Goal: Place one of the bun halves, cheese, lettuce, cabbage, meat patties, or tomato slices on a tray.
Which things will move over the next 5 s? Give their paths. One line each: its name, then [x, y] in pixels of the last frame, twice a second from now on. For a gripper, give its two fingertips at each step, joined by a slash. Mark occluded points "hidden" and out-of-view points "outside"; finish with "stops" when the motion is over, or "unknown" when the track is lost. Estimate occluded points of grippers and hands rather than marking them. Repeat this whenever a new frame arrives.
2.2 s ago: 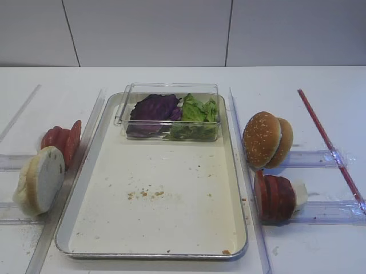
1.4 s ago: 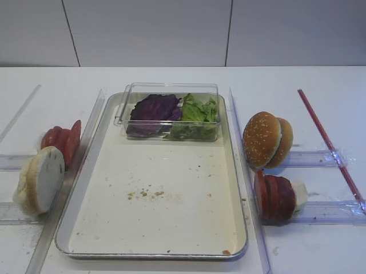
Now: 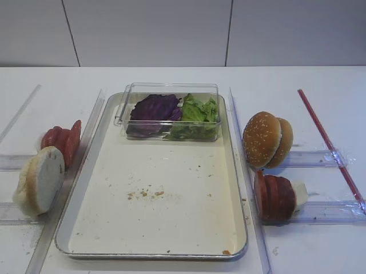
robot's left gripper: outside outside outside outside outside outside outside outside/[19, 138] [20, 150]/[39, 151] [26, 140]/[45, 140] [34, 148]/[52, 149]

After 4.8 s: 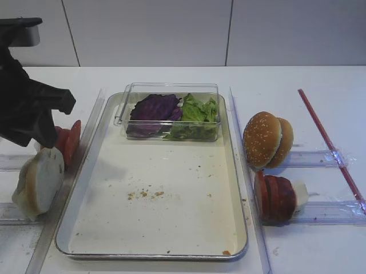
white bun half with golden crust: [46, 180] [46, 180] [49, 181] [50, 182] [48, 180] [46, 180] [43, 179] [43, 179] [42, 178] [41, 177] [39, 176]
robot's left gripper: [29, 142]/[48, 142] [35, 151]/[54, 152] [44, 157]/[62, 156] [48, 171]/[66, 170] [41, 169]/[59, 170] [37, 169]/[49, 169] [36, 169]/[43, 169] [36, 169]/[42, 169] [37, 169]/[43, 170] [36, 168]/[41, 168] [32, 166]/[37, 166]

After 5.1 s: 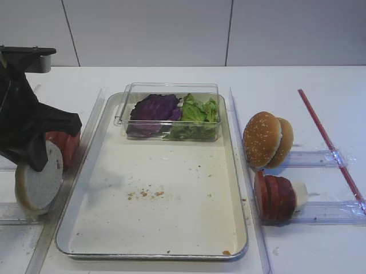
white bun half with golden crust: [39, 176] [42, 163] [72, 143] [92, 126] [115, 136] [137, 148] [160, 160] [162, 166] [161, 171] [160, 172] [160, 169]
robot's left gripper: [32, 166]/[37, 166] [34, 156]/[39, 156] [64, 135]/[69, 135] [85, 119]/[89, 118] [109, 130]/[112, 129] [137, 145]/[141, 144] [155, 154]/[158, 152] [152, 159]/[155, 158] [154, 165]/[156, 163] [153, 166]/[155, 164] [153, 162]/[155, 161]

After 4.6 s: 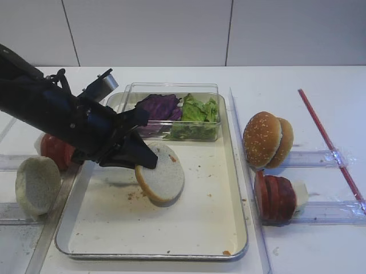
white bun half with golden crust: [160, 172] [160, 168] [161, 172] [162, 175] [163, 180] [165, 183] stops
robot's left gripper: [152, 166]/[155, 164] [152, 161]/[155, 160] [153, 165]/[156, 164] [152, 169]/[155, 168] [146, 173]/[162, 164] [142, 172]/[161, 163] [141, 174]/[160, 166] [140, 156]/[159, 150] [124, 129]/[145, 125] [96, 121]/[119, 121] [58, 118]/[83, 119]

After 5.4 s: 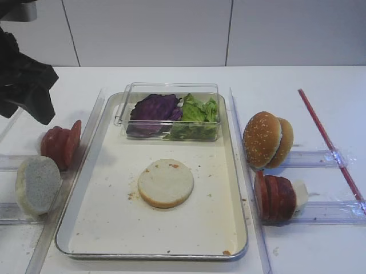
robot's left gripper: [16, 114]/[44, 118] outside/[19, 110] outside outside outside outside outside outside outside outside outside

